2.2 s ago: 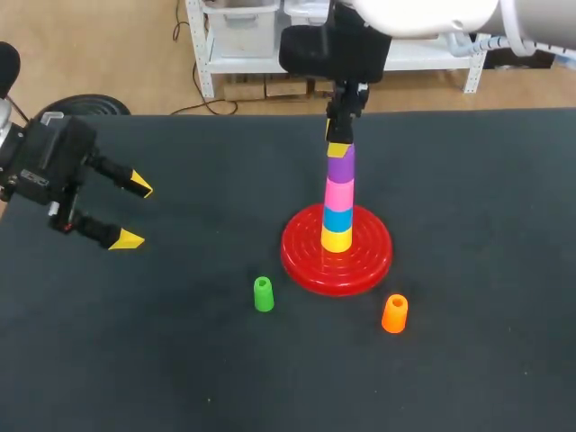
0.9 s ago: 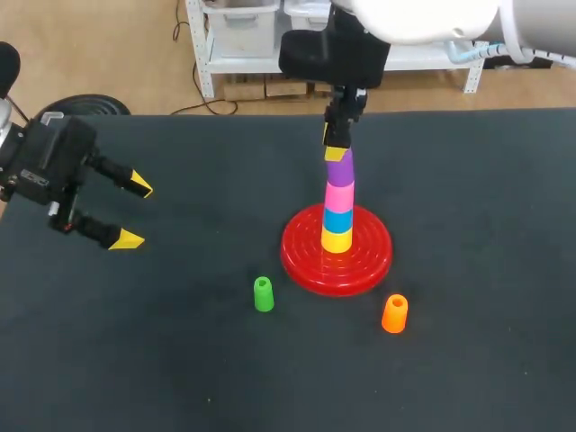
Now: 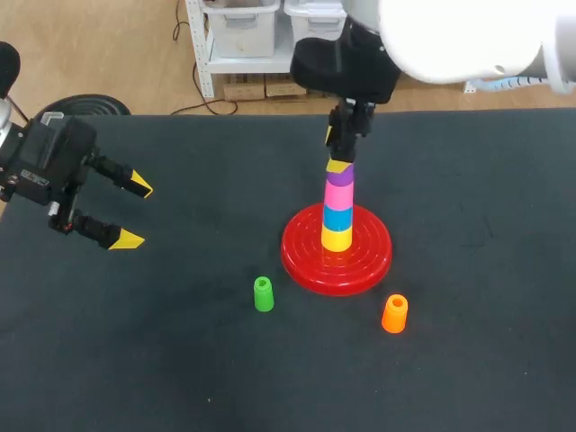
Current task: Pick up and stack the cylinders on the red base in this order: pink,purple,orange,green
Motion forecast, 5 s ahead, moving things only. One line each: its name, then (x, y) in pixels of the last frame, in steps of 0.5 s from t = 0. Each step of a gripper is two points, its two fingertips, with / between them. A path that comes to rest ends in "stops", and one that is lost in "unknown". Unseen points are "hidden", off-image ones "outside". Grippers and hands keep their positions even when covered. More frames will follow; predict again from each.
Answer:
orange cylinder: (394, 314) (394, 314) (394, 314) (394, 314) (394, 314) (394, 314) (394, 314) (394, 314) (394, 314) (394, 316) (390, 298)
right gripper: (335, 171)/(333, 143) (337, 170)/(336, 115) (403, 221)/(403, 159) (400, 303)/(401, 240) (394, 334)/(397, 271) (400, 341)/(402, 277) (393, 343)/(395, 281) (389, 341)/(392, 285) (390, 335)/(393, 294) (391, 329)/(393, 303) (387, 308)/(390, 288)

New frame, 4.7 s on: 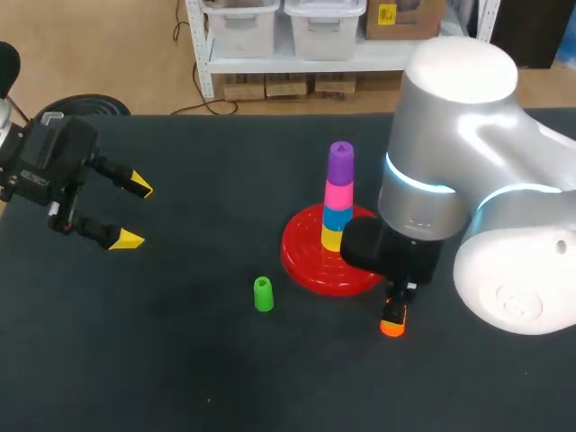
orange cylinder: (393, 318) (387, 285) (390, 186) (352, 127) (344, 129) (343, 134) (340, 134) (337, 134) (334, 131) (333, 129) hidden
red round base: (337, 249) (337, 249) (337, 249) (337, 249) (337, 249) (337, 249) (334, 245) (331, 241) stops
pink cylinder: (339, 193) (339, 193) (339, 193) (339, 193) (339, 193) (339, 193) (337, 190) (334, 188) (332, 185) stops
right gripper: (391, 327)/(393, 308) (385, 295)/(387, 274) (391, 197)/(389, 172) (355, 135)/(348, 113) (345, 137)/(340, 116) (344, 142)/(339, 121) (341, 143)/(336, 120) (338, 143)/(333, 119) (331, 147)/(324, 109) (311, 171)/(296, 119) (287, 214)/(268, 162)

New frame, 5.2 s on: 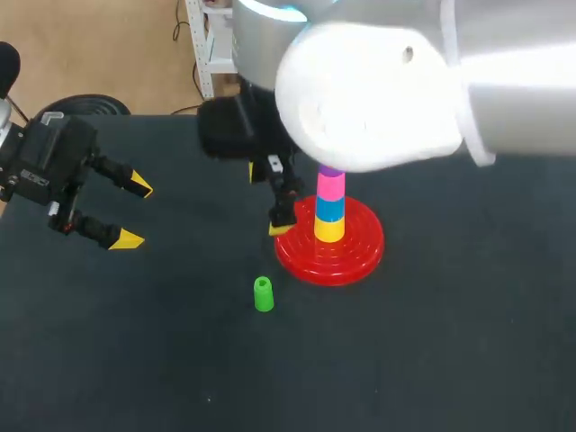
green cylinder: (264, 294) (264, 294) (264, 294) (264, 294) (264, 294) (264, 294) (264, 294) (264, 300) (265, 223) (285, 137) (314, 98)
right gripper: (278, 234)/(257, 183) (276, 266)/(256, 215) (275, 297)/(254, 246) (274, 322)/(253, 272) (273, 322)/(253, 273) (273, 322)/(254, 274) (267, 312)/(256, 285) (265, 307)/(257, 292) (267, 231)/(259, 215) (287, 143)/(278, 126) (315, 102)/(308, 85)

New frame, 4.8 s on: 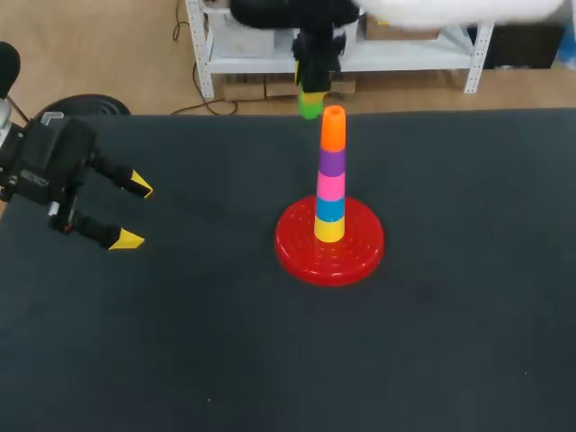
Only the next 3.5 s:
green cylinder: (311, 98) (320, 99) (329, 100) stops
right gripper: (311, 102)/(304, 85) (320, 103)/(314, 86) (329, 104)/(324, 87) (336, 105)/(332, 88) (336, 104)/(331, 87) (335, 103)/(330, 87) (334, 103)/(328, 88) (332, 105)/(327, 90)

